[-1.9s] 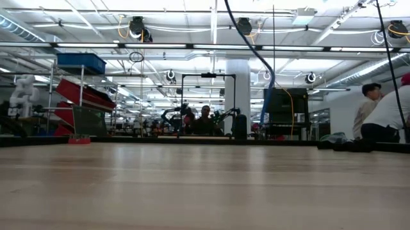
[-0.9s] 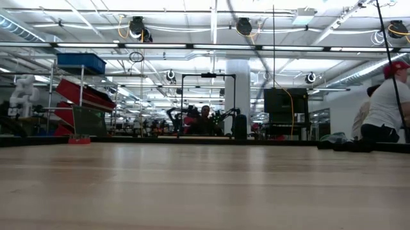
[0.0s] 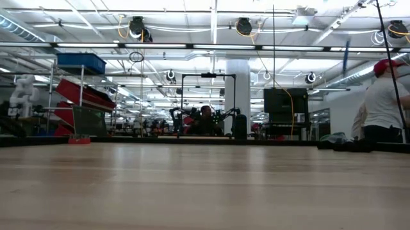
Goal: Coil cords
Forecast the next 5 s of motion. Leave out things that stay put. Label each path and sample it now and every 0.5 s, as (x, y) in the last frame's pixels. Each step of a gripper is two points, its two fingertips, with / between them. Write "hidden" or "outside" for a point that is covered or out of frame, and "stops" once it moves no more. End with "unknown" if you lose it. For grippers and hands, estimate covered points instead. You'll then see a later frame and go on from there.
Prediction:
blue cord: (347, 52) (232, 5) (242, 35) (310, 31) (358, 25) hidden hidden hidden hidden hidden hidden

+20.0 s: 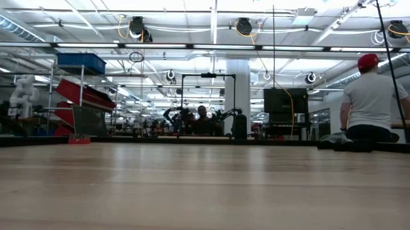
blue cord: hidden hidden hidden hidden hidden hidden hidden hidden hidden (232, 4) (217, 47)
cord spool: hidden hidden hidden hidden hidden hidden hidden hidden hidden (238, 1) (222, 42)

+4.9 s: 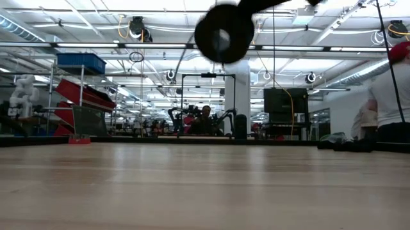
blue cord: (219, 38) (209, 79) (218, 91) (215, 123) (214, 137) (214, 143) (213, 145) stops
cord spool: (224, 34) (211, 76) (220, 89) (219, 119) (216, 133) (215, 139) (213, 143) stops
black robot gripper: (228, 17)/(242, 23) (208, 70)/(229, 77) (213, 91)/(234, 95) (210, 125)/(233, 126) (209, 136)/(232, 138) (210, 141)/(240, 143) (218, 120)/(261, 121) outside outside outside outside

